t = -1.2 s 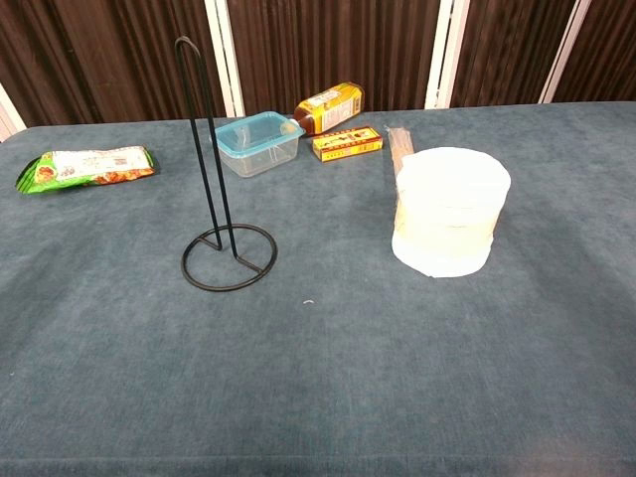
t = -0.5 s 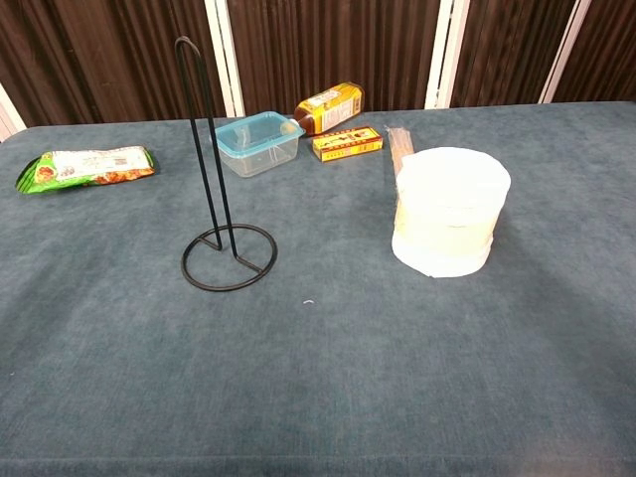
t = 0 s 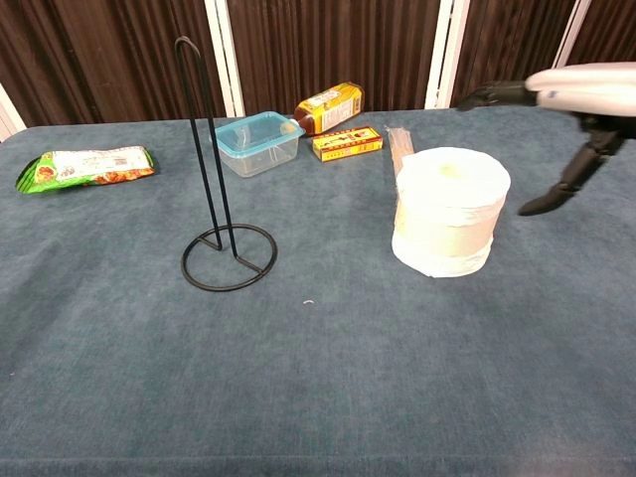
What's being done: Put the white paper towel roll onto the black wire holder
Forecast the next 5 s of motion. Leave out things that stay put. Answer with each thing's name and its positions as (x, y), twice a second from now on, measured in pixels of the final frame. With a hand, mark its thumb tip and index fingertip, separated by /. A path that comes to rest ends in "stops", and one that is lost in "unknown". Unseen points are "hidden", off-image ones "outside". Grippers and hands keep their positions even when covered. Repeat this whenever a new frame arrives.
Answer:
white paper towel roll: (449, 211) (449, 211) (449, 211) (460, 195) (405, 92) (284, 2) (186, 6) (187, 46) (200, 125) (216, 212) (216, 212)
five-fingered robot hand: (520, 213)/(458, 107) (457, 236)/(403, 149) (443, 234)/(395, 148) (447, 201)/(420, 140) outside outside outside outside (142, 39)/(131, 0) outside outside

